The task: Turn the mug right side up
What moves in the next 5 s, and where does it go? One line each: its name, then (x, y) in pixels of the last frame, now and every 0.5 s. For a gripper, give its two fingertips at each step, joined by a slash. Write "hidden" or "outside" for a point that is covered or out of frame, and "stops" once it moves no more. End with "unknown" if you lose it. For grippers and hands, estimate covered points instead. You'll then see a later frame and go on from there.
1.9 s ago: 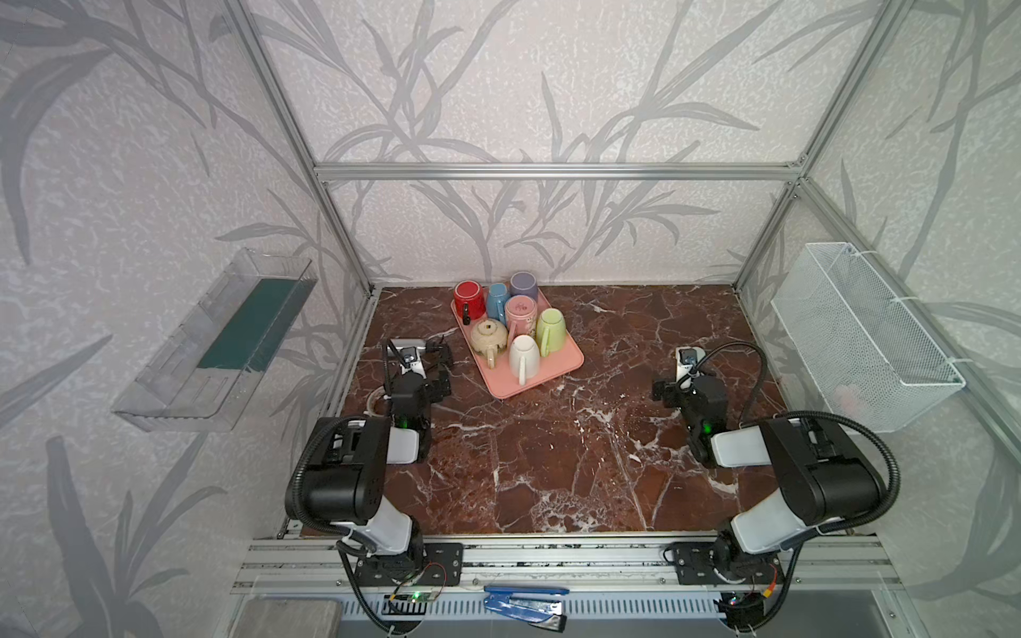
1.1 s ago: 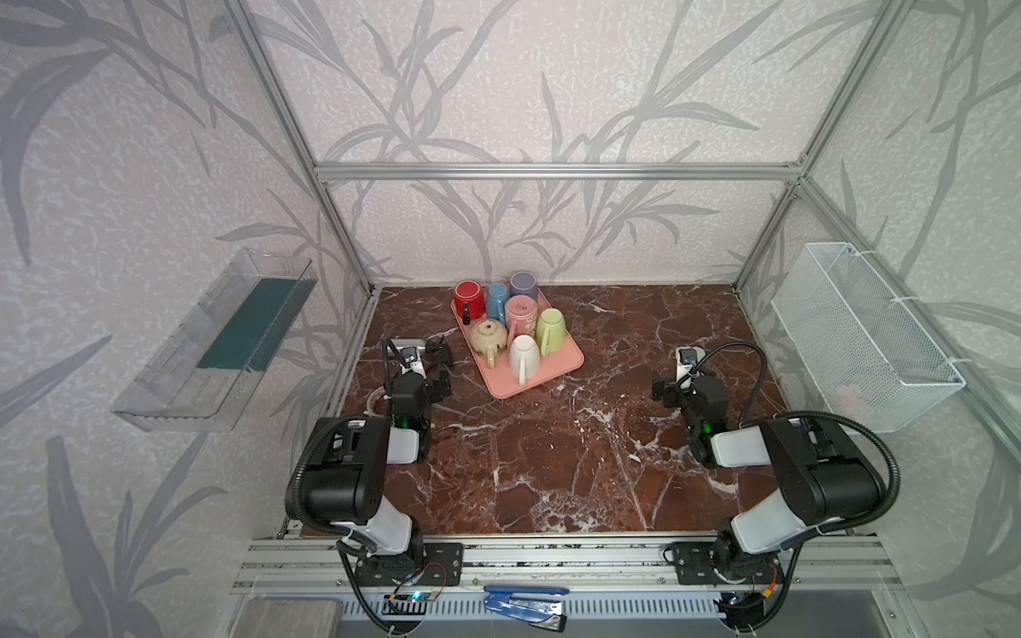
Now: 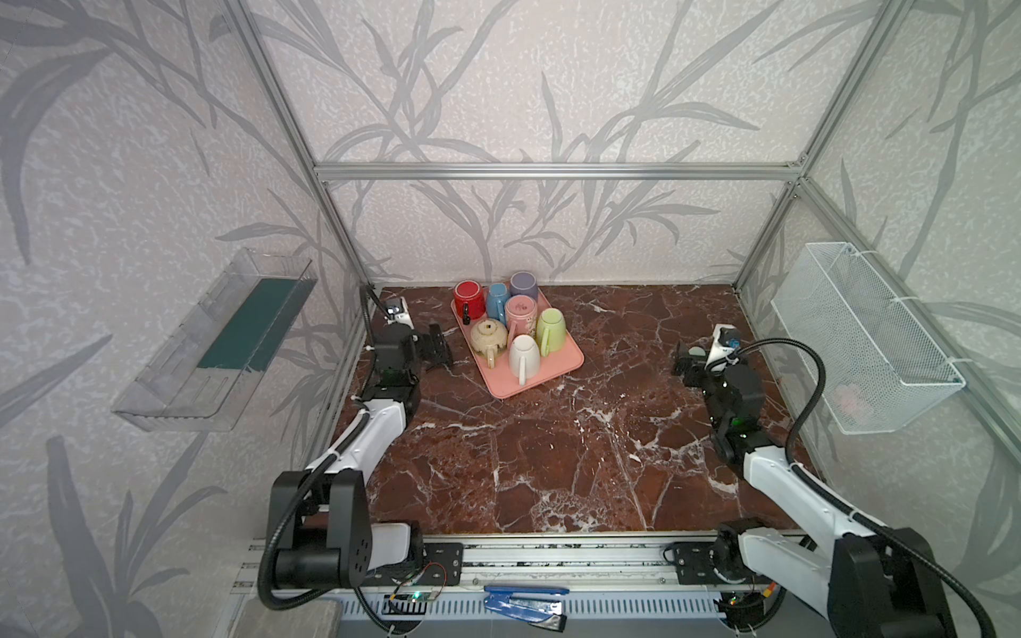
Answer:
white mug: (523, 357) (523, 357) (523, 357) (523, 357) (523, 357) (525, 359) (526, 362) (538, 382) (551, 407) (561, 425) (565, 443)
pink patterned mug: (520, 316) (520, 316) (520, 316) (520, 316) (520, 316) (522, 319) (523, 322) (543, 339) (560, 362) (575, 380) (579, 396)
pink tray: (515, 340) (515, 340) (515, 340) (515, 340) (515, 340) (517, 342) (520, 345) (536, 360) (554, 381) (566, 395) (571, 410)
red mug: (467, 300) (467, 300) (467, 300) (468, 300) (469, 300) (470, 302) (472, 305) (493, 314) (514, 328) (530, 339) (533, 351)
blue mug: (498, 300) (498, 300) (498, 300) (498, 300) (498, 300) (499, 302) (501, 305) (522, 318) (543, 337) (559, 352) (563, 366)
purple mug: (523, 289) (523, 289) (523, 289) (523, 289) (523, 289) (525, 291) (528, 293) (550, 308) (574, 330) (593, 347) (597, 360)
green mug: (550, 330) (550, 330) (550, 330) (550, 330) (550, 330) (552, 333) (554, 337) (572, 356) (589, 384) (601, 405) (607, 422)
beige teapot: (488, 338) (488, 338) (488, 338) (488, 338) (488, 338) (490, 340) (491, 343) (506, 356) (521, 375) (532, 389) (536, 405)
robot's left gripper: (393, 330)/(433, 322) (442, 342)/(463, 334) (468, 377)/(482, 369) (478, 378)/(488, 371) (483, 372)/(484, 372) (484, 371)/(485, 371) (486, 378)/(486, 377) (496, 392)/(497, 391) (507, 410)/(507, 410) (516, 426)/(517, 426) (519, 446)/(520, 445)
robot's right gripper: (678, 342)/(723, 345) (636, 336)/(655, 338) (600, 341)/(609, 343) (584, 345)/(592, 347) (576, 350)/(586, 352) (576, 353)/(578, 353) (580, 361)/(581, 362) (596, 386)/(598, 386) (611, 420)/(613, 420) (625, 449)/(627, 449) (631, 467)/(634, 467)

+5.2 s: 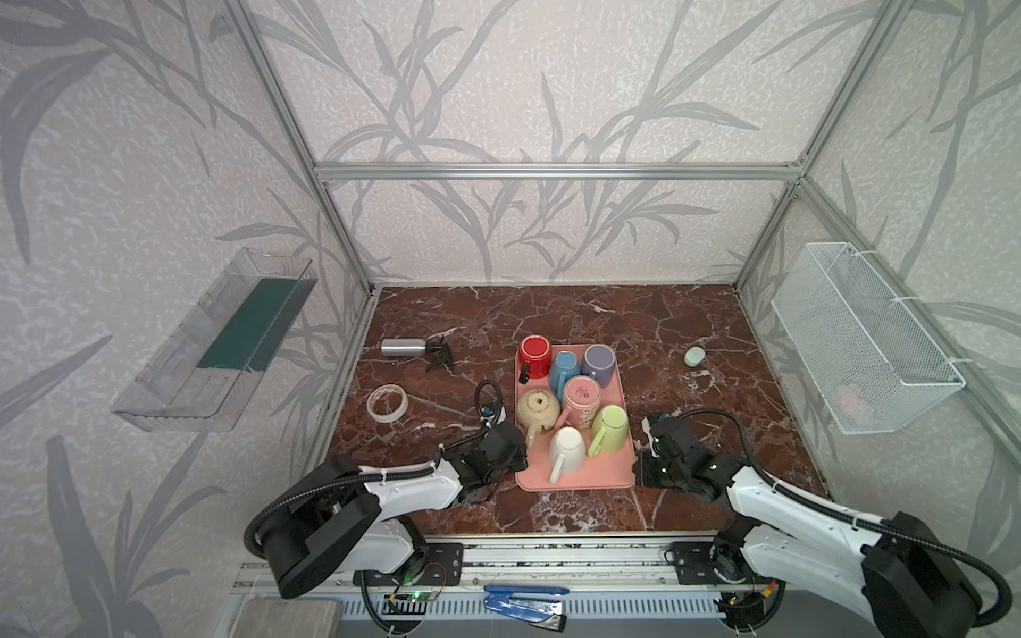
robot's left gripper: (518, 449)/(519, 449) (517, 459)/(518, 459) (504, 451)/(516, 449) (504, 449)/(522, 451) (524, 465)/(545, 475) (541, 471)/(564, 484) (548, 471)/(566, 481) (553, 479)/(562, 484) (554, 482)/(559, 484) (554, 481)/(558, 484) (551, 466)/(554, 468)
robot's right gripper: (632, 471)/(634, 471) (631, 483)/(637, 483) (627, 474)/(638, 474) (630, 466)/(643, 464) (626, 460)/(645, 456) (622, 454)/(642, 451) stops

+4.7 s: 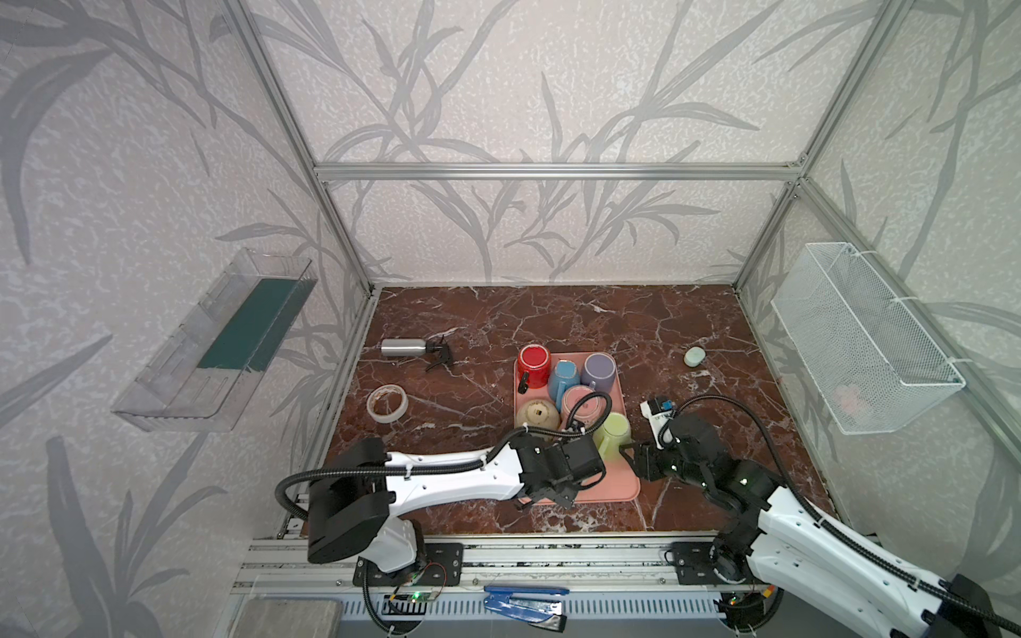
white mug: hidden hidden (559, 414) (562, 368) (565, 322) (570, 314) (574, 307) stops
robot's left gripper: (556, 477)/(560, 479) (547, 461)/(551, 462) (546, 437)/(549, 438) (562, 392)/(565, 392) (569, 348)/(571, 348) (575, 335)/(577, 335) stops
robot's right gripper: (620, 449)/(638, 444) (619, 448)/(637, 443) (612, 445)/(626, 434) (600, 424)/(606, 415) (600, 364)/(601, 361) (590, 340)/(589, 338) stops

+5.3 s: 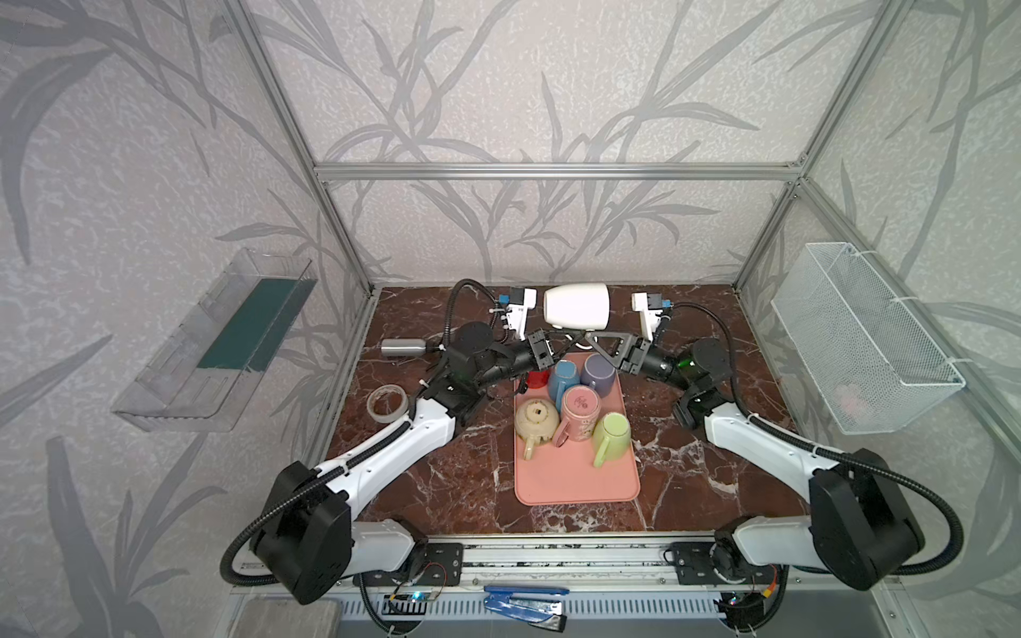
white mug: (577, 309) (573, 311) (571, 306) (572, 309) (580, 314) (603, 319) (628, 311) (642, 312) (657, 319) stops
robot's left gripper: (577, 332)/(578, 332) (575, 334)/(576, 334) (575, 331)/(577, 331) (568, 334)/(575, 332) (551, 337)/(569, 334) (483, 348)/(514, 339) (440, 377)/(481, 366) (427, 388)/(472, 382) (431, 391)/(476, 387) (439, 393)/(483, 390) (442, 395)/(485, 392)
robot's right gripper: (585, 334)/(585, 334) (580, 334)/(579, 334) (579, 331)/(579, 330) (579, 331)/(579, 331) (589, 334)/(589, 334) (609, 338)/(611, 340) (631, 327)/(636, 328) (645, 326)/(651, 326) (663, 338)/(668, 338) stops

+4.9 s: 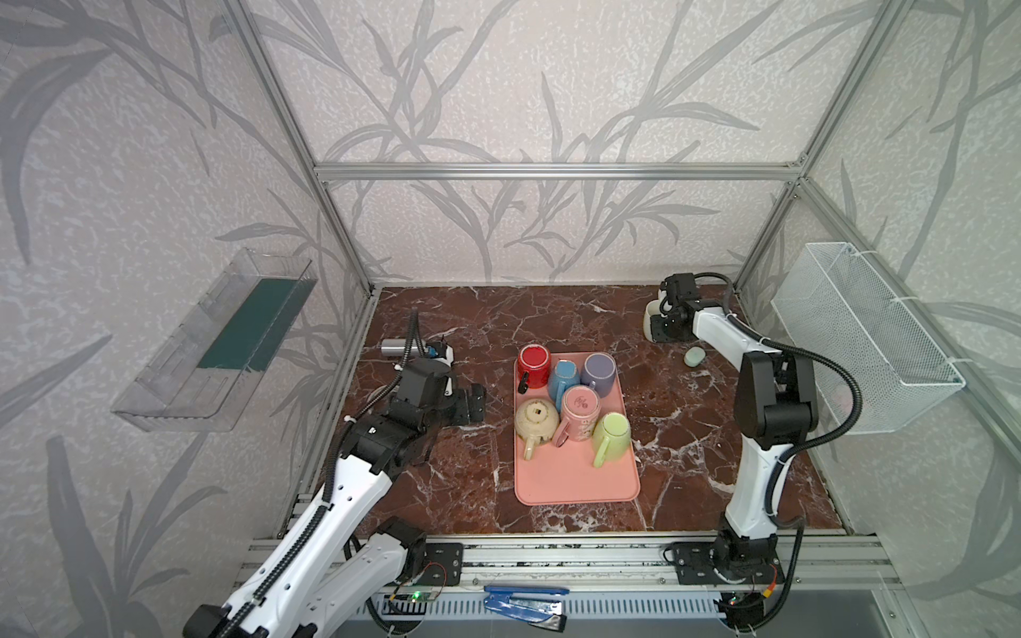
robot's left gripper: (441, 395)/(484, 392) (448, 396)/(490, 396) (467, 403)/(505, 409) (482, 408)/(507, 414) (515, 420)/(534, 429) (541, 418)/(556, 428) (556, 418)/(572, 430) (561, 419)/(578, 432) (563, 422)/(579, 435) stops
robot's right gripper: (660, 332)/(667, 332) (657, 332)/(673, 332) (658, 330)/(676, 332) (639, 345)/(657, 347) (631, 380)/(646, 381) (624, 393)/(635, 397) (632, 391)/(641, 397) stops

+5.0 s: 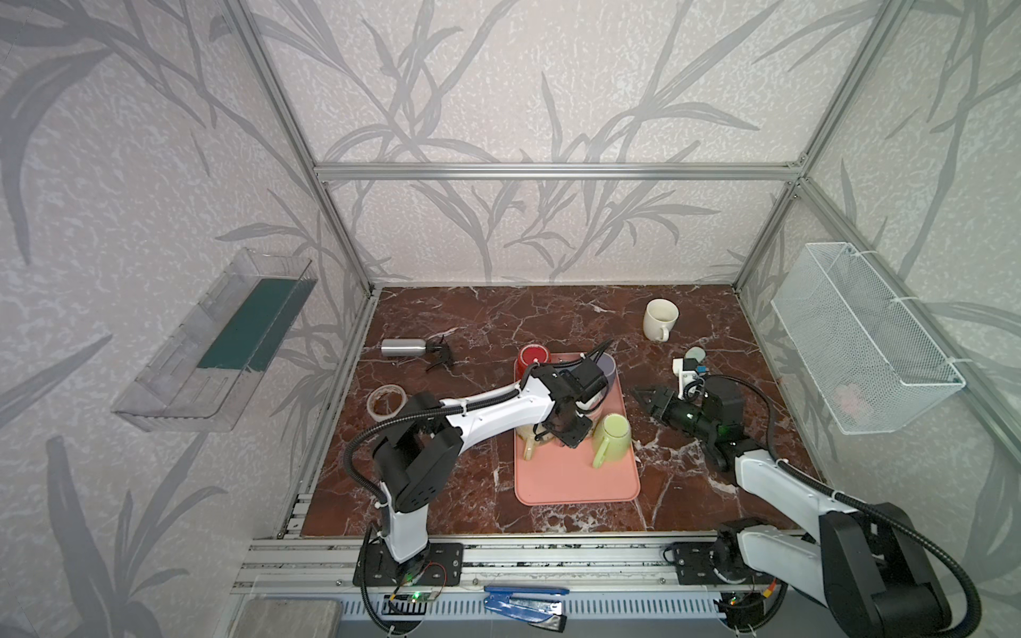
pink patterned mug: hidden hidden hidden (582, 408) (579, 405) (567, 399) (556, 395) (556, 381) (557, 367) (560, 353) (562, 343)
robot's left gripper: (565, 430)/(576, 439) (566, 429)/(573, 434) (569, 426)/(574, 430) (566, 426)/(571, 429) (563, 419)/(567, 423) (550, 417)/(555, 421) (540, 416)/(545, 420) (541, 399)/(545, 401) (548, 390)/(552, 392) (554, 377)/(557, 379) (559, 365)/(562, 366)
robot's right gripper: (631, 389)/(638, 395) (631, 389)/(638, 395) (631, 389)/(638, 395) (631, 389)/(638, 395) (631, 389)/(637, 395) (631, 388)/(638, 394) (630, 388)/(636, 393) (621, 385)/(626, 387) (602, 392)/(604, 389) (592, 395)/(588, 387) (584, 380)/(579, 370)

